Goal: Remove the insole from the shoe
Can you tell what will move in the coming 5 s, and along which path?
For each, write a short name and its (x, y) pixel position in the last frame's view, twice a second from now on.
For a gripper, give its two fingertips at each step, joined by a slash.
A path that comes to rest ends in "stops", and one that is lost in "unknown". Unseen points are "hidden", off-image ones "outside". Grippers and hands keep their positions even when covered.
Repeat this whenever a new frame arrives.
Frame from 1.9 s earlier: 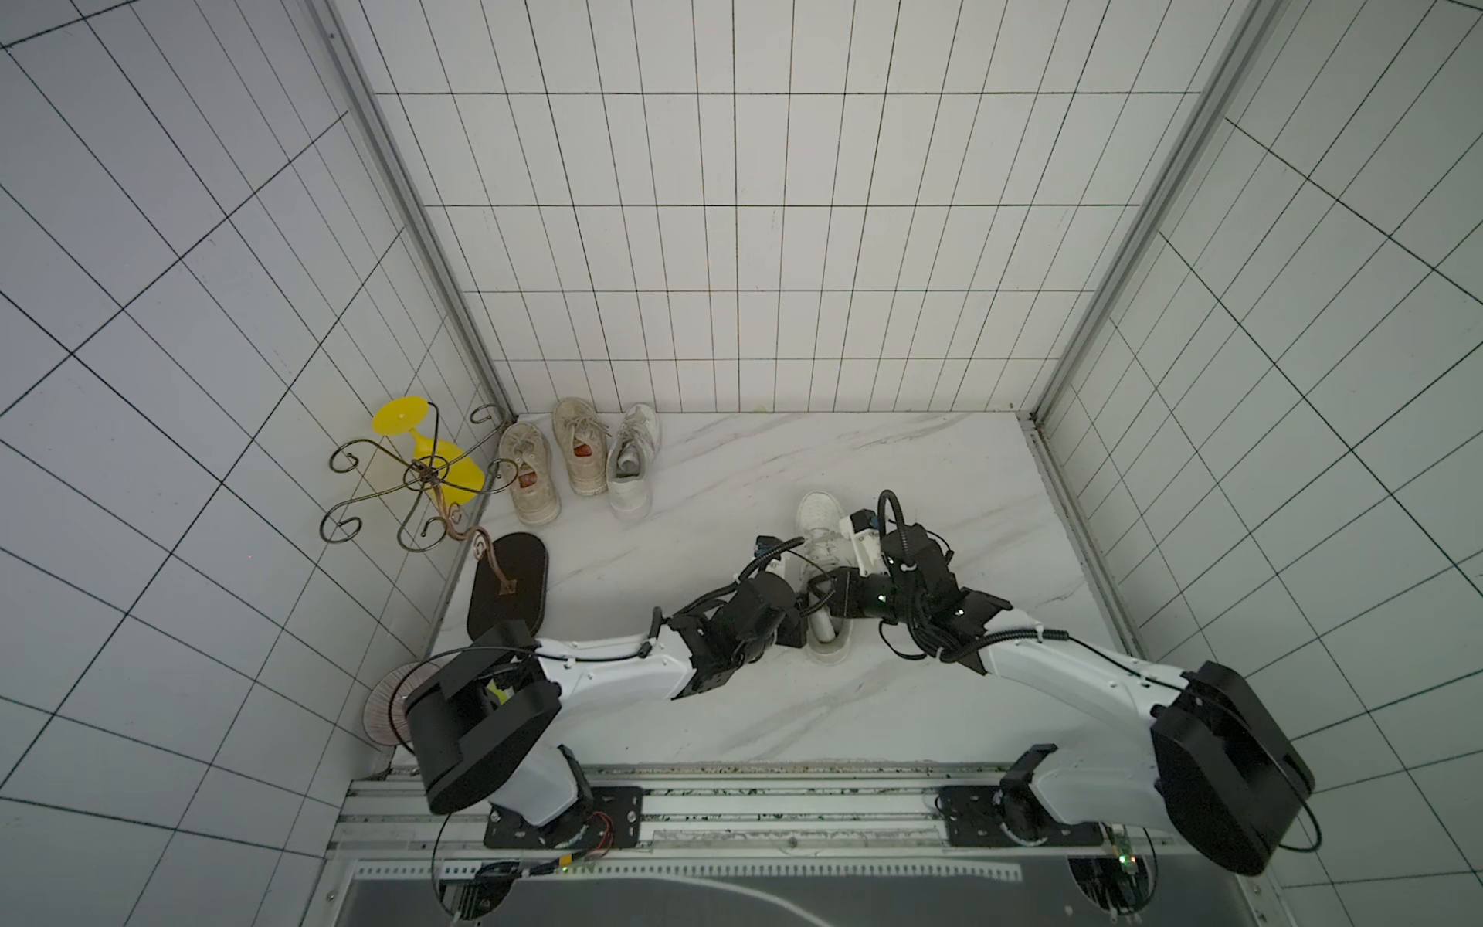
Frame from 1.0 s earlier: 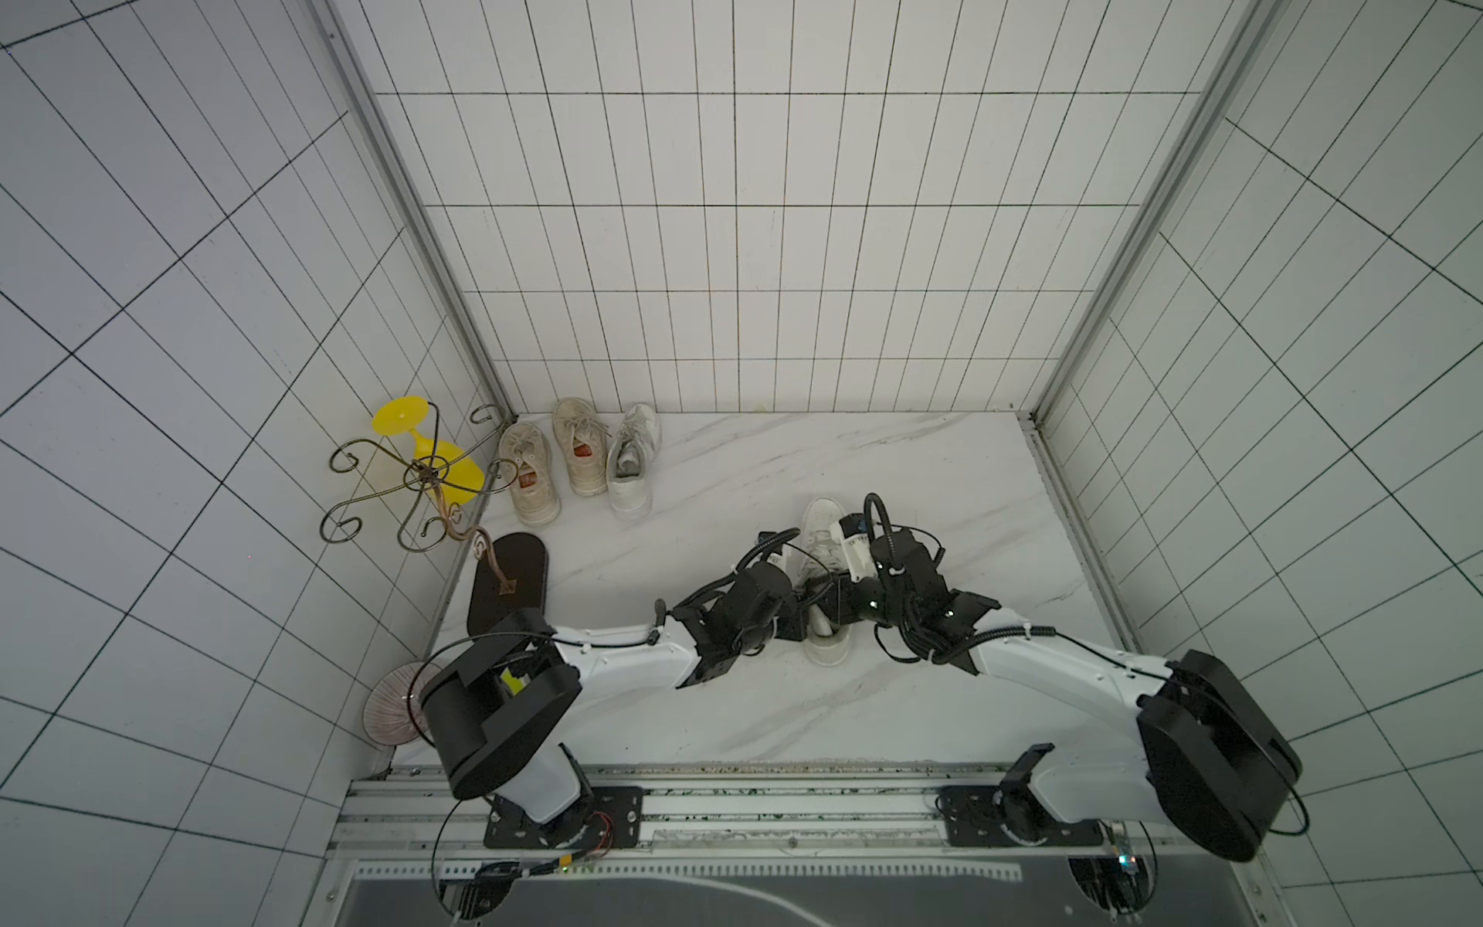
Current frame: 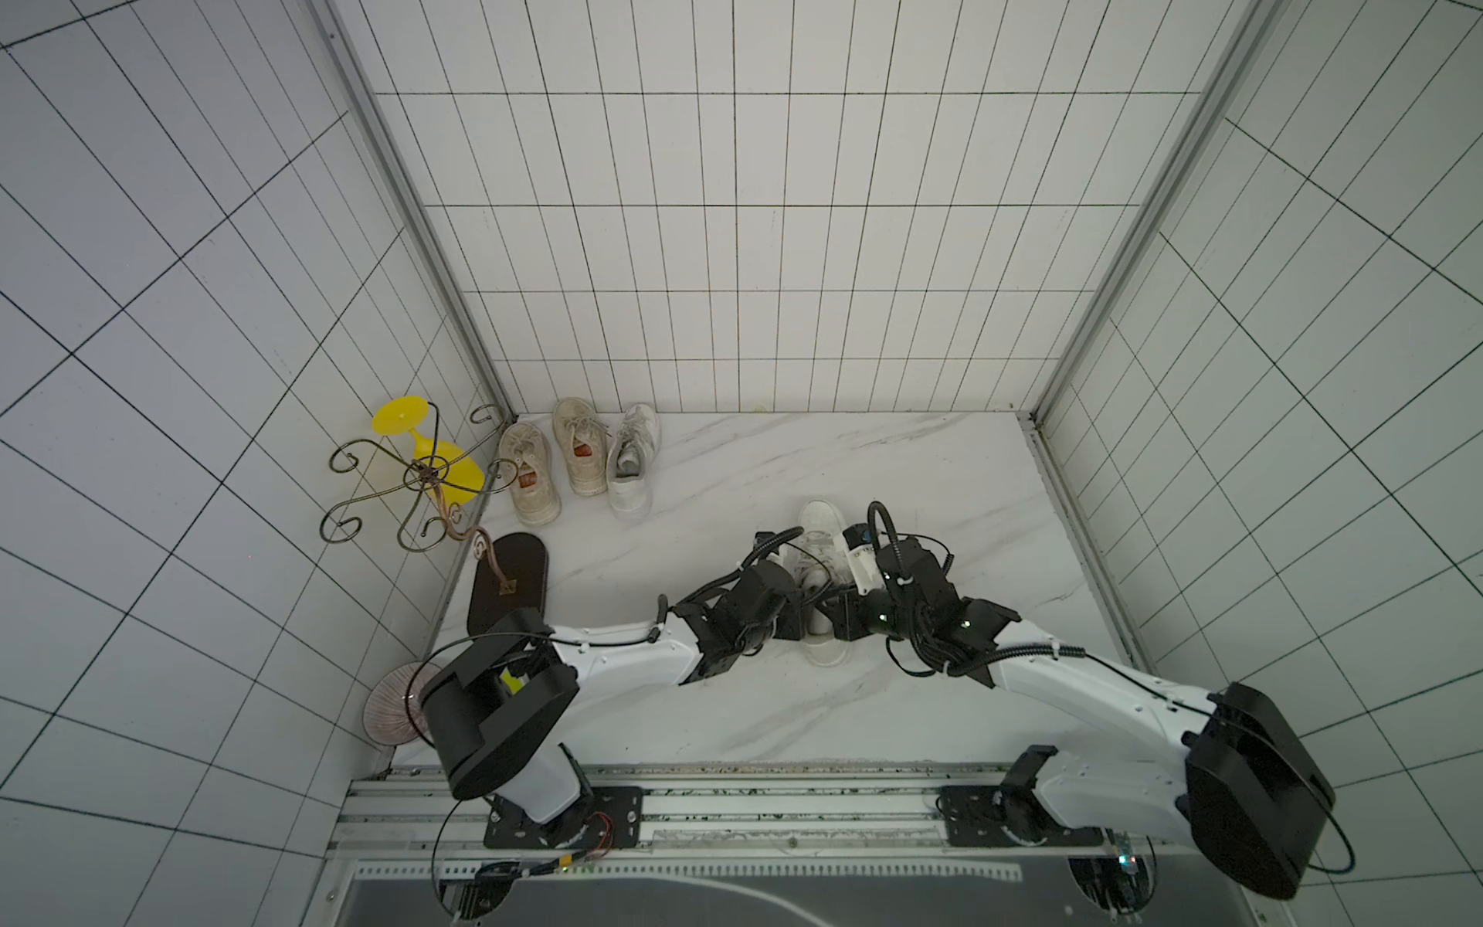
white sneaker: (820, 582) (805, 572) (786, 556) (786, 531) (864, 501) (921, 479) (928, 487) stops
white insole: (820, 584) (813, 582) (818, 577) (853, 540) (948, 528) (968, 534) (960, 540) (928, 560) (896, 601) stops
left gripper: (804, 619)/(795, 623) (802, 607)/(793, 614) (783, 584)/(774, 589) (797, 540)/(788, 545) (874, 503)/(864, 510) (927, 487)/(918, 497) (926, 477)/(916, 500) (859, 477)/(852, 505) (761, 522)/(754, 552) (712, 481)/(699, 511) (664, 460)/(643, 475)
right gripper: (813, 598)/(816, 607) (817, 590)/(818, 598) (830, 584)/(830, 591) (860, 577)/(860, 584) (938, 570)/(936, 577) (957, 575)/(955, 582) (951, 579)/(948, 586) (920, 594)/(916, 602) (885, 620)/(882, 635) (871, 609)/(876, 631) (863, 594)/(870, 614)

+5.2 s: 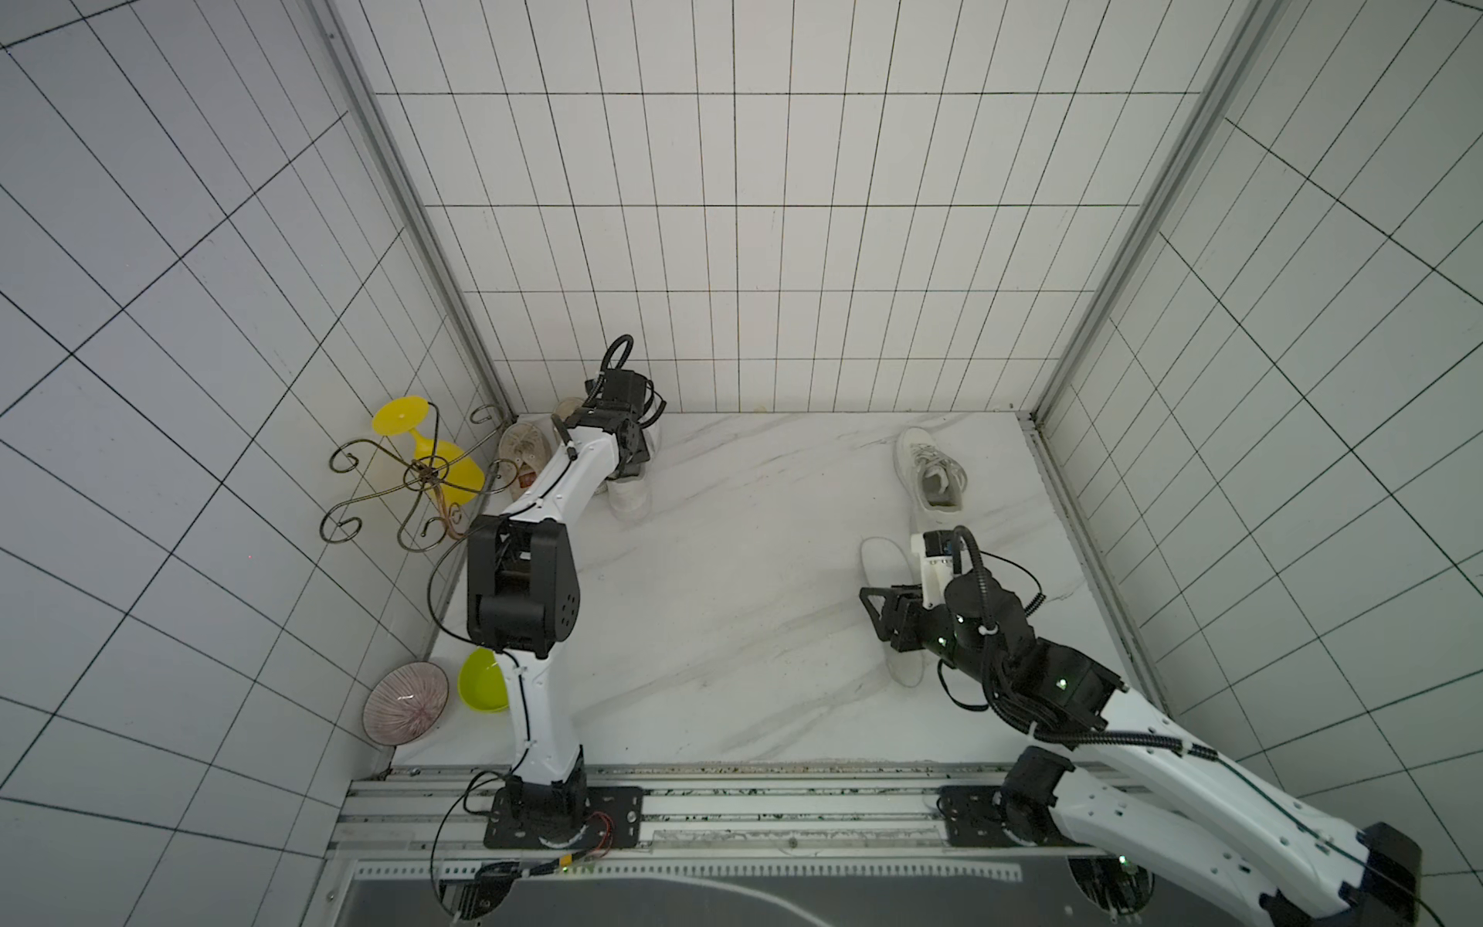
white sneaker: (633, 461) (633, 461) (688, 477) (751, 545) (766, 556) (781, 568) (793, 577) (797, 576) (797, 582) (807, 591) (811, 594)
left gripper: (644, 457)/(619, 463) (642, 466)/(630, 470) (688, 480)/(679, 487) (751, 559)/(741, 565) (764, 572)/(755, 579) (777, 585)/(768, 592) (789, 594)/(779, 601) (790, 590)/(780, 597) (779, 599)/(770, 606) (784, 605)/(775, 612) (788, 608)/(779, 615)
right gripper: (860, 589)/(867, 607) (857, 593)/(864, 610) (850, 596)/(857, 612) (839, 600)/(846, 616) (836, 600)/(842, 617) (834, 600)/(839, 618) (831, 596)/(836, 614) (831, 576)/(835, 592) stops

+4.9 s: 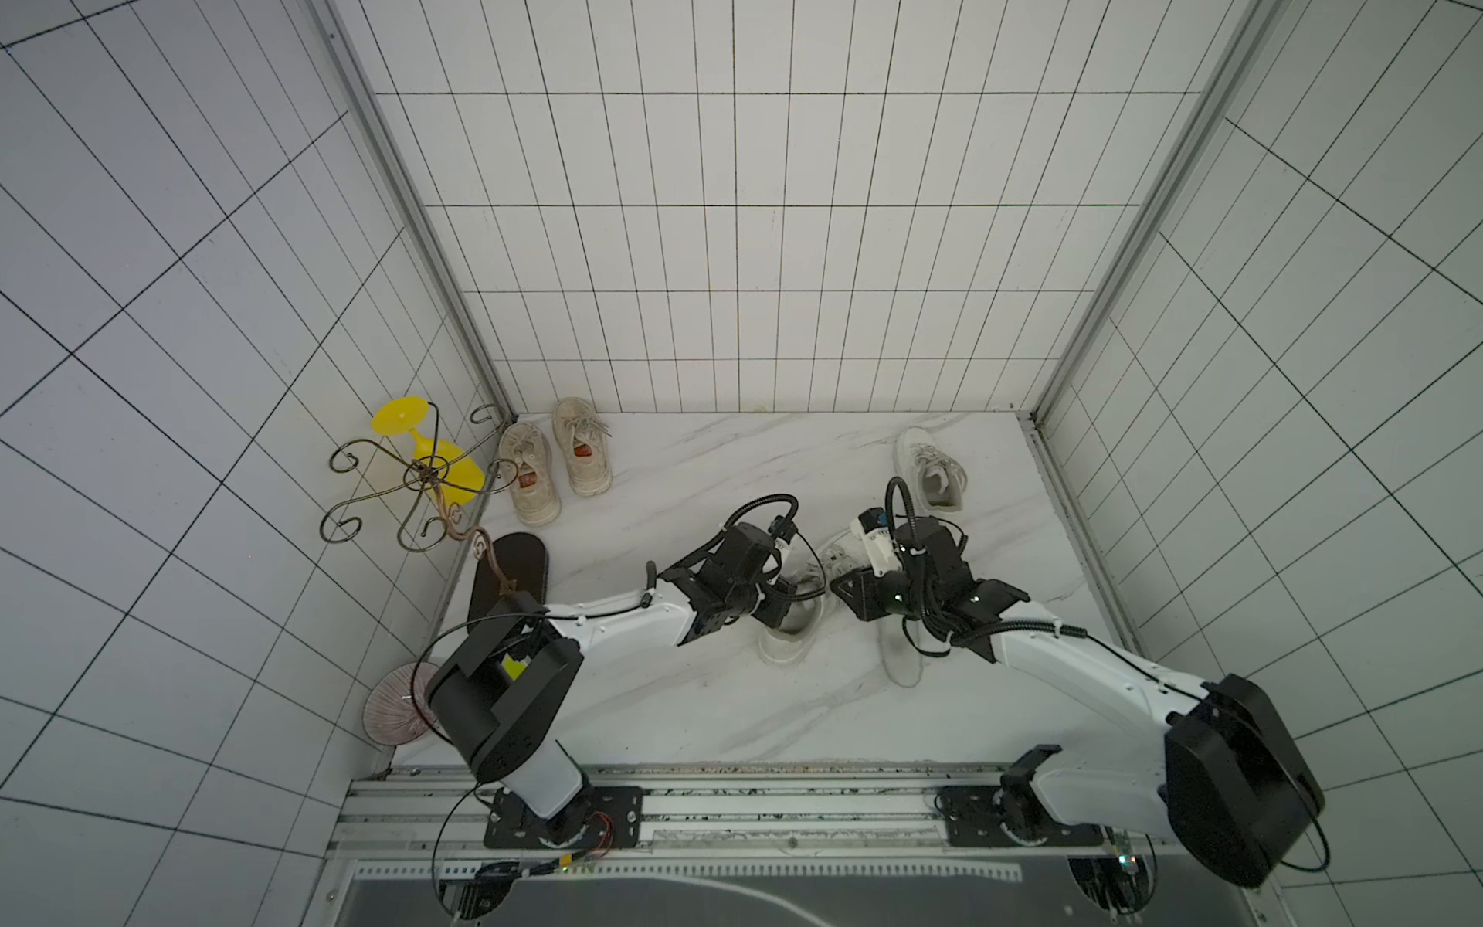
left gripper: (788, 607)/(779, 614) (790, 612)/(781, 619) (774, 607)/(764, 614) (771, 609)/(762, 616) (774, 612)/(765, 619) (768, 612)/(759, 619) (763, 613)/(754, 620) stops
right gripper: (830, 579)/(834, 591) (827, 579)/(832, 591) (835, 574)/(840, 588) (831, 584)/(832, 597) (821, 592)/(819, 606) (814, 590)/(810, 603) (812, 594)/(808, 604) (815, 598)/(811, 607) (817, 598)/(814, 605) (823, 593)/(821, 600) (825, 603)/(825, 610)

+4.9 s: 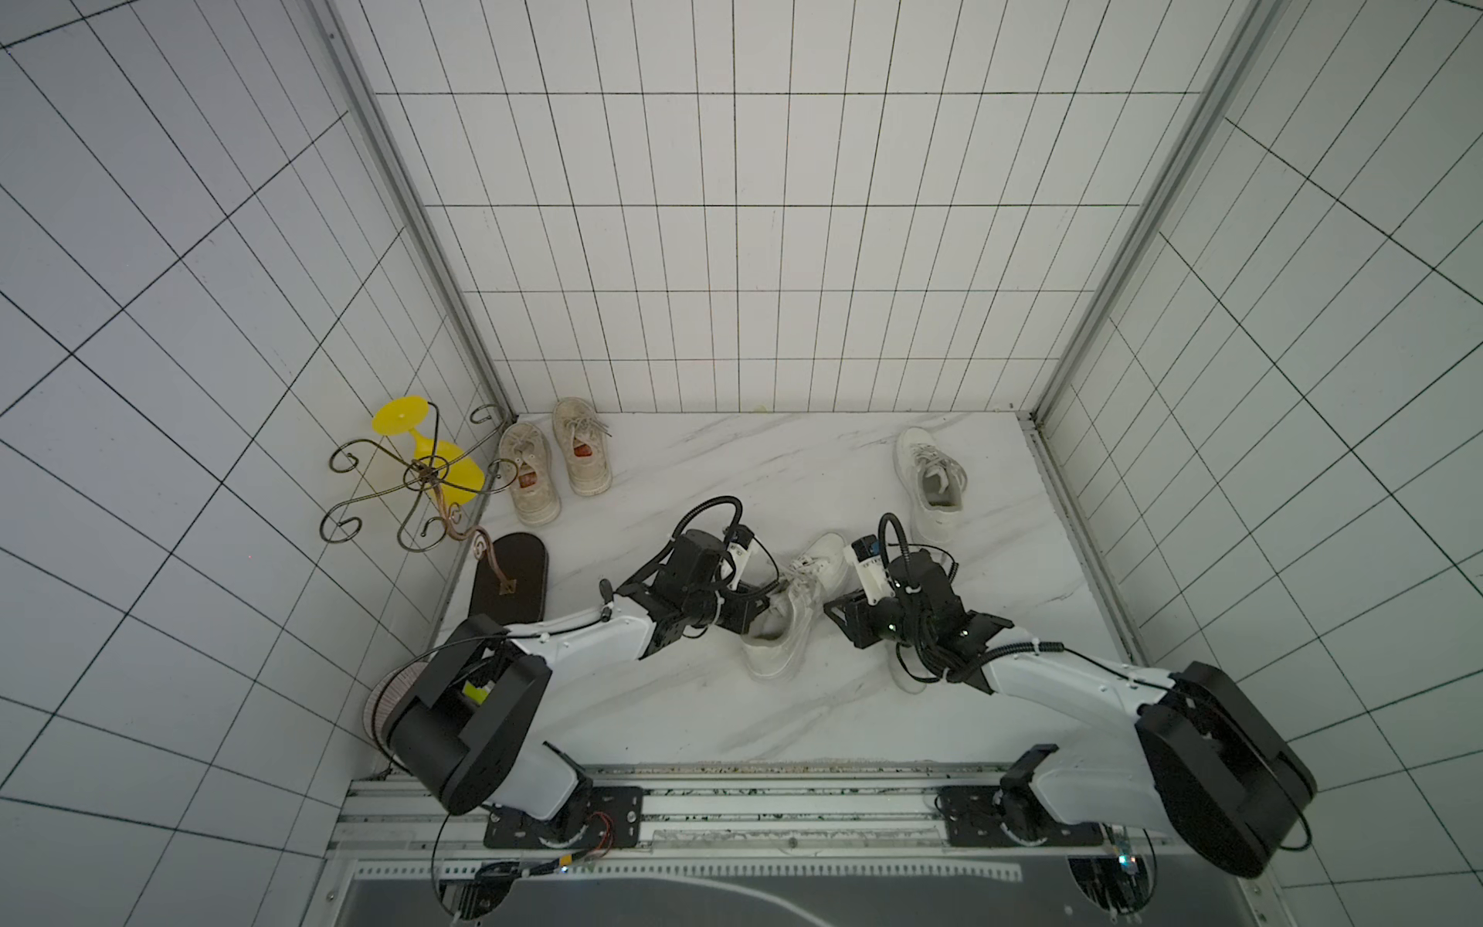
right gripper: (825, 603)/(825, 610) (827, 605)/(825, 612) (841, 589)/(841, 598) (899, 556)/(897, 565) (976, 565)/(966, 582) (964, 561)/(958, 584) (864, 563)/(868, 583) (818, 591)/(816, 603) (811, 577)/(809, 586) (816, 577)/(813, 584) (843, 556)/(841, 563)

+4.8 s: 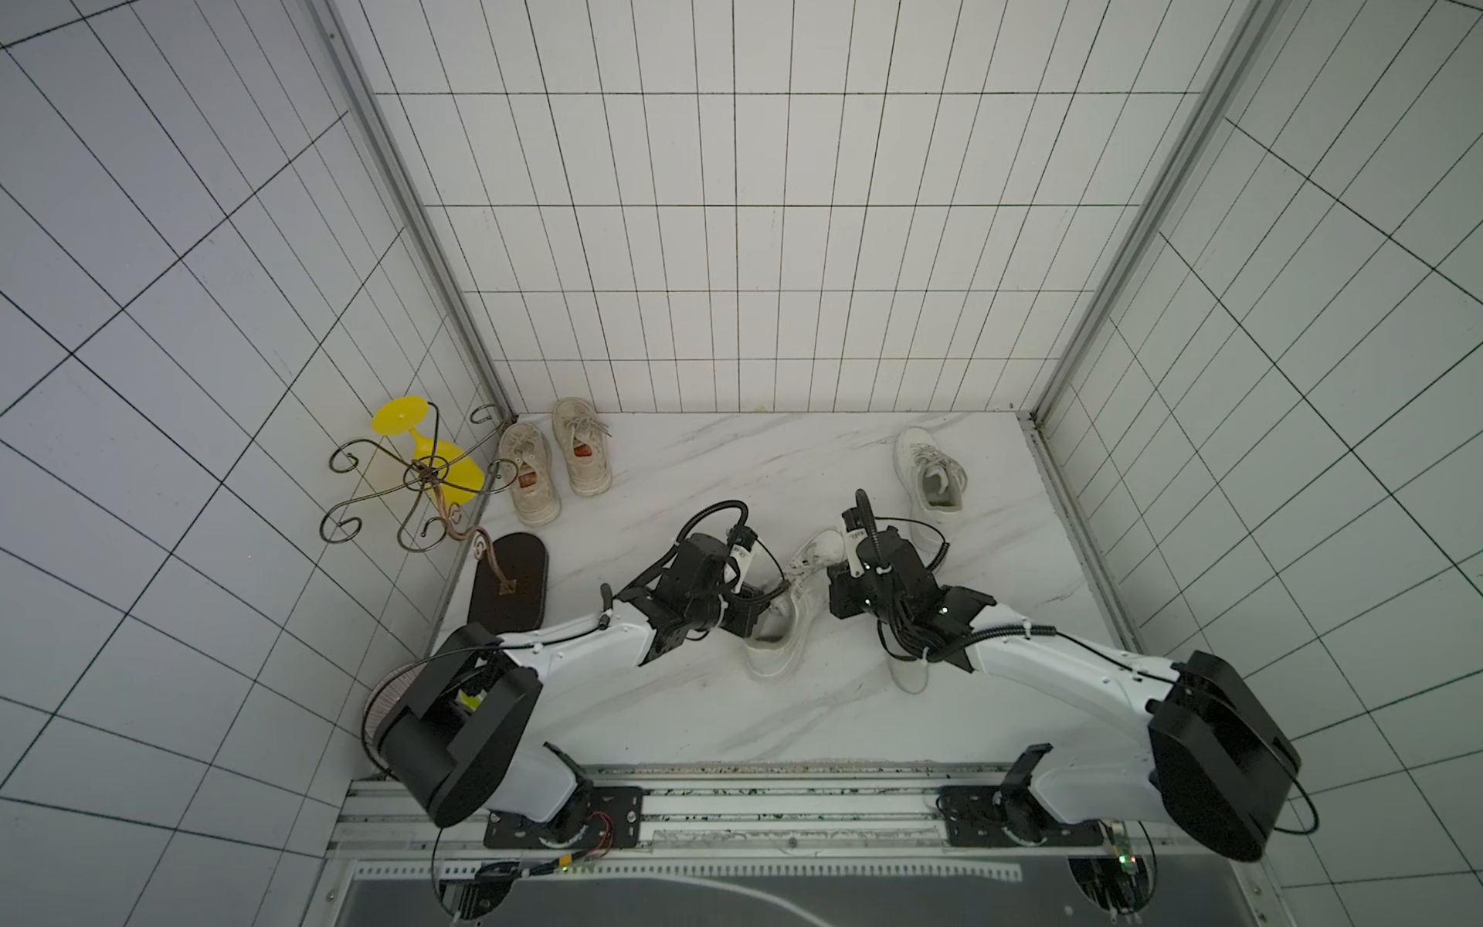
left gripper: (758, 619)/(748, 626) (744, 616)/(735, 623) (741, 615)/(732, 622) (747, 622)/(737, 629) (757, 633)/(747, 640) (761, 637)/(752, 644) (762, 639)/(753, 646) (764, 641)/(754, 648) stops
right gripper: (830, 565)/(827, 572) (864, 542)/(862, 549) (890, 533)/(886, 543) (868, 550)/(864, 562) (816, 573)/(810, 589) (807, 573)/(800, 587) (803, 580)/(798, 590) (807, 576)/(804, 584) (825, 554)/(823, 561) (855, 529)/(853, 538) (913, 508)/(906, 523)

